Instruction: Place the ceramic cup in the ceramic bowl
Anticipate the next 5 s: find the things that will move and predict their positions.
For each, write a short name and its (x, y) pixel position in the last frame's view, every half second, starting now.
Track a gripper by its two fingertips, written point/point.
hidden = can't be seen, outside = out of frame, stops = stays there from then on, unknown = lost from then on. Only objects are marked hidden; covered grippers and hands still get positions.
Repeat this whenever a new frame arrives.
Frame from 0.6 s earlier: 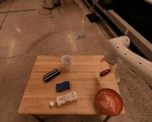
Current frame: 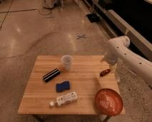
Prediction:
translucent white cup: (67, 62) (67, 62) (67, 62) (67, 62) (67, 62) (67, 62) (67, 62) (67, 62) (67, 62) (67, 63) (71, 62)
robot's right gripper: (110, 72)/(100, 62) (110, 72)/(100, 62) (110, 72)/(100, 62) (110, 72)/(100, 62) (104, 69)/(92, 59) (93, 65)/(81, 57) (83, 64)/(71, 57) (79, 65)/(67, 59) (75, 67)/(65, 62) (71, 66)/(68, 64) (73, 64)/(73, 63)

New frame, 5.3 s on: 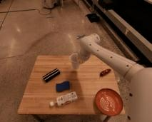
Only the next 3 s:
translucent white cup: (75, 61) (86, 67) (95, 74) (103, 80) (110, 85) (114, 89) (115, 92)
robot's right gripper: (80, 63)/(79, 62) (93, 69)/(92, 68) (102, 76)/(101, 76) (110, 83)/(109, 82) (117, 88)/(115, 87) (124, 93)/(113, 88) (127, 95)/(111, 88)

